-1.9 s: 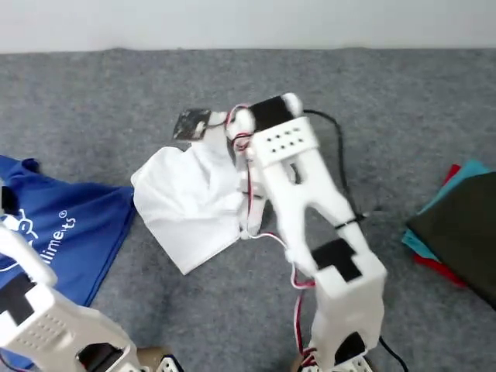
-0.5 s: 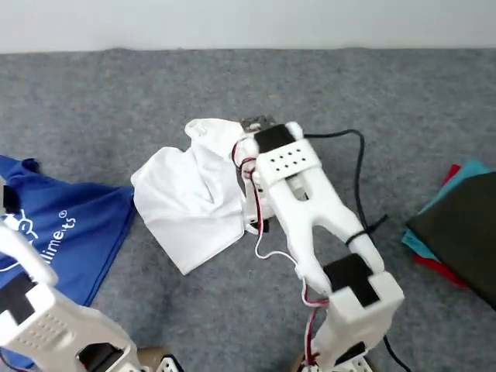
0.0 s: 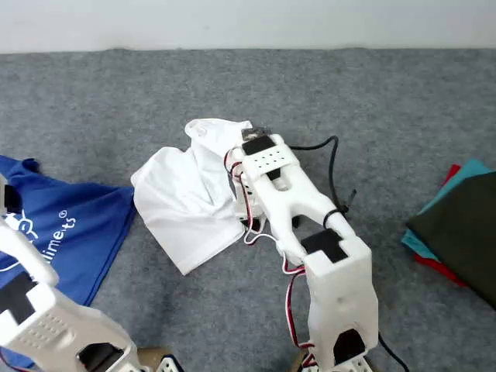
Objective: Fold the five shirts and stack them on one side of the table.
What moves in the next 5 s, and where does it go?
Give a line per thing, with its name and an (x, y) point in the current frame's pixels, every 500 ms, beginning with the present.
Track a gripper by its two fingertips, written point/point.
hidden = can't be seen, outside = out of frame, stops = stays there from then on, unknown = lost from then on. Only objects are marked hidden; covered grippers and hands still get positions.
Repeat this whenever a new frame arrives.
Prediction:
white printed T-shirt: (208, 190) (208, 190) (208, 190) (208, 190) (208, 190) (211, 188) (212, 188) (212, 188) (219, 181) (219, 167) (220, 152)
left gripper: (9, 221)/(2, 215) (9, 221)/(2, 215) (19, 219)/(2, 217) (22, 219)/(2, 217) (39, 200)/(16, 198) (140, 206)/(123, 191) (183, 246)/(169, 223) (186, 254)/(175, 238) (170, 226)/(164, 221) (112, 183)/(106, 181) (54, 141)/(48, 141)
right gripper: (251, 222)/(284, 217) (249, 213)/(280, 208) (241, 216)/(265, 210) (244, 215)/(255, 211) (250, 206)/(258, 204) (286, 175)/(292, 174) (296, 167)/(302, 165) (297, 167)/(303, 165) (322, 155)/(328, 154) (369, 118)/(376, 117) (416, 81)/(424, 80)

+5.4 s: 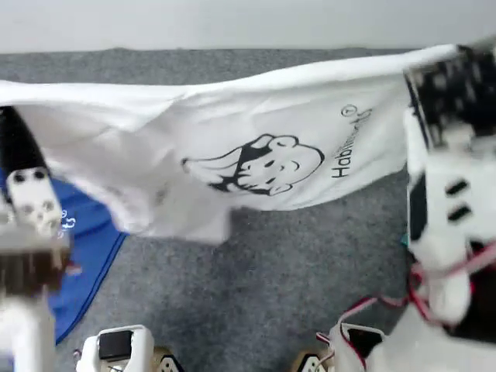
white printed T-shirt: (221, 141) (223, 193) (217, 222) (228, 206) (236, 191) (233, 177) (229, 171) (226, 176) (225, 185) (226, 201) (228, 215)
left gripper: (8, 107)/(2, 109) outside (9, 119)/(2, 121) (64, 86)/(57, 88) (110, 58)/(103, 61) (116, 52)/(110, 54) (120, 51)/(113, 53) (120, 59)/(113, 61) (123, 82)/(117, 83) (133, 142)/(127, 140) (144, 224)/(138, 219)
right gripper: (454, 51)/(463, 51) (465, 131)/(475, 131) (445, 167)/(454, 167) (407, 140)/(415, 139) (374, 112)/(382, 110) (363, 84)/(370, 82) (342, 68)/(349, 65) (316, 79)/(323, 75) (320, 101)/(327, 98) (339, 127)/(346, 124) (346, 166)/(353, 162)

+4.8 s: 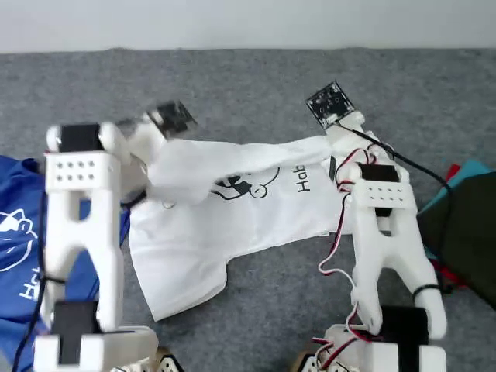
white printed T-shirt: (226, 211) (229, 220) (231, 220) stops
left gripper: (143, 190)/(136, 186) (147, 274)/(141, 270) (150, 282)/(143, 276) (154, 290)/(145, 282) (151, 273)/(133, 256) (158, 223)/(138, 211) (153, 188)/(133, 180) (147, 197)/(138, 193) (145, 189)/(135, 185) (178, 212)/(162, 200) (183, 260)/(168, 241)
right gripper: (346, 149)/(353, 146) (346, 191)/(353, 187) (352, 195)/(360, 190) (358, 199)/(367, 192) (362, 197)/(381, 184) (355, 177)/(375, 167) (335, 172)/(357, 167) (336, 175)/(353, 170) (343, 171)/(359, 167) (351, 170)/(368, 166) (375, 177)/(393, 176)

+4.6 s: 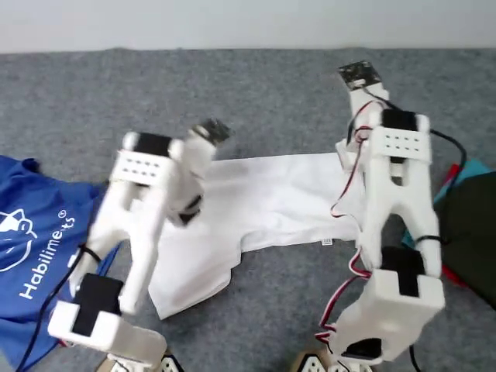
left gripper: (186, 219)/(169, 205) (182, 270)/(168, 250) (170, 279)/(157, 258) (175, 266)/(161, 246) (173, 280)/(159, 261) (131, 272)/(114, 259) (88, 265)/(69, 257) (62, 268)/(43, 263) (46, 279)/(28, 275) (31, 290)/(14, 287) (31, 290)/(14, 287)
right gripper: (353, 170)/(370, 166) (380, 178)/(399, 179) (386, 181)/(404, 183) (384, 186)/(403, 188) (378, 188)/(396, 189) (344, 200)/(361, 195) (310, 211)/(326, 201) (267, 235)/(280, 221) (218, 268)/(227, 250) (169, 301)/(174, 279) (164, 302)/(169, 290)

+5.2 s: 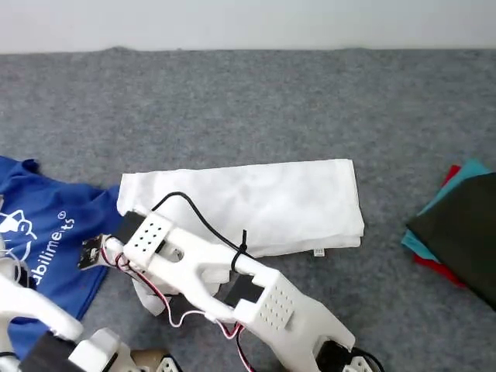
white printed T-shirt: (229, 222) (234, 214) (238, 208) (241, 205) (241, 206) stops
right gripper: (162, 302)/(167, 295) (159, 248)/(163, 242) (158, 214)/(164, 206) (161, 194)/(169, 184) (167, 183)/(177, 170) (177, 188)/(187, 174) (170, 195)/(180, 180) (180, 193)/(191, 179) (197, 202)/(208, 188) (204, 219)/(215, 206) (211, 237)/(223, 224)

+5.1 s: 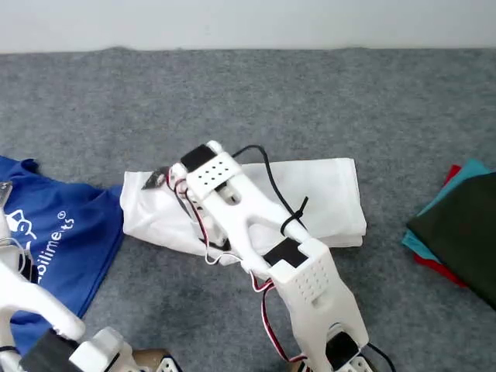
white printed T-shirt: (244, 208) (244, 208) (244, 208) (244, 208) (244, 208) (244, 208) (253, 209) (282, 210) (261, 211) (242, 211) (234, 210)
left gripper: (34, 282)/(17, 279) (26, 277)/(11, 274) (24, 272)/(8, 269) (32, 277)/(15, 274) stops
right gripper: (212, 240)/(224, 228) (190, 209)/(201, 196) (212, 183)/(225, 171) (293, 184)/(311, 177) (320, 193)/(342, 190) (327, 201)/(348, 200) (342, 205)/(350, 204) (368, 197)/(374, 197) (299, 188)/(306, 185) (239, 188)/(245, 183) (209, 192)/(215, 187)

